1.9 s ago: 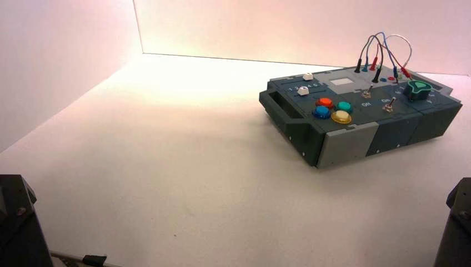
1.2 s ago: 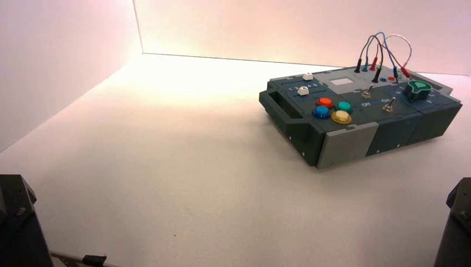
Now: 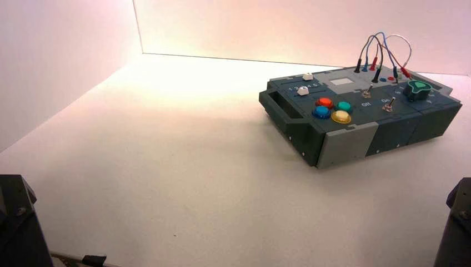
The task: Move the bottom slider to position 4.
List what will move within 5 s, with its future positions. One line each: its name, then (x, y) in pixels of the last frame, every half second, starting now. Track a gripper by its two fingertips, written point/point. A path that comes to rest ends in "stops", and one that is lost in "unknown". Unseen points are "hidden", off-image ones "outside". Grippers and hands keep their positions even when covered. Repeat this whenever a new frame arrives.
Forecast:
robot's right gripper: outside outside (296, 9)/(296, 9) (273, 42)/(273, 42) (271, 52)/(271, 52) (278, 70)/(279, 70) (273, 75)/(274, 75) (285, 70)/(285, 70) (291, 90)/(291, 90) (289, 86)/(289, 86) (284, 86)/(285, 86)

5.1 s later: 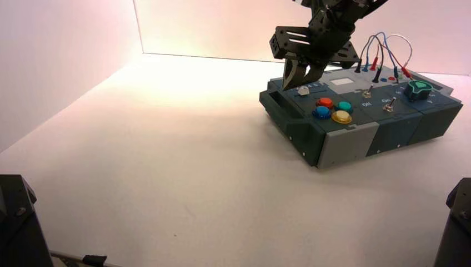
white slider knob: (303, 91) (303, 91) (303, 91) (303, 91) (304, 91) (306, 90) (309, 90) (311, 89) stops
robot's right gripper: (284, 87)/(284, 87) (286, 87)/(286, 87) (288, 87)/(288, 87) (289, 89)/(289, 89) (293, 88)/(293, 88) (295, 88)/(295, 88) (297, 88)/(297, 88) (305, 87)/(305, 87) stops

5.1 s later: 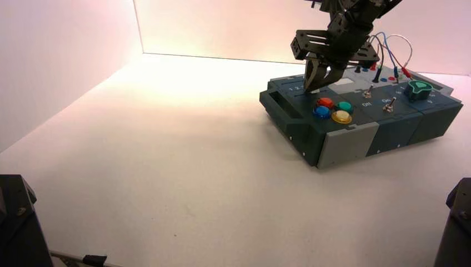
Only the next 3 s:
robot's right gripper: (307, 89)/(307, 89) (307, 89)/(307, 89) (297, 83)/(297, 83) (296, 82)/(296, 82) (295, 69)/(295, 69) (296, 62)/(296, 62) (296, 62)/(296, 62)

